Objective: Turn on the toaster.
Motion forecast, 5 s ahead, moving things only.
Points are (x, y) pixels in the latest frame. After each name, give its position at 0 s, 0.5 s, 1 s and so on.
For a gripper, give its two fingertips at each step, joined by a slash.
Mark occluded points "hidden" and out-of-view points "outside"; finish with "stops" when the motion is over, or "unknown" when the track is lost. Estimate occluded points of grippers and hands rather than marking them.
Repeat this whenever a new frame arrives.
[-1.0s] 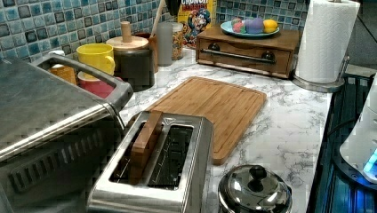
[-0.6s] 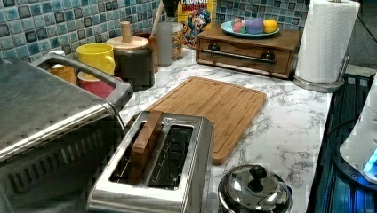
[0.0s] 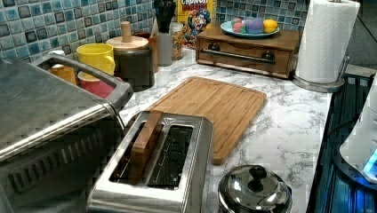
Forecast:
brown wooden block: (145, 148) (145, 148) (145, 148) (145, 149) (145, 149) (145, 151) (145, 153) (143, 163) (141, 169) stops
black robot gripper: (163, 33)/(166, 31) (166, 56)/(168, 54) (171, 72)/(173, 71) (175, 91)/(177, 89) (180, 110)/(182, 108) (181, 120)/(183, 118) (180, 124)/(181, 121) (176, 132)/(178, 129) (174, 137)/(176, 134) stops

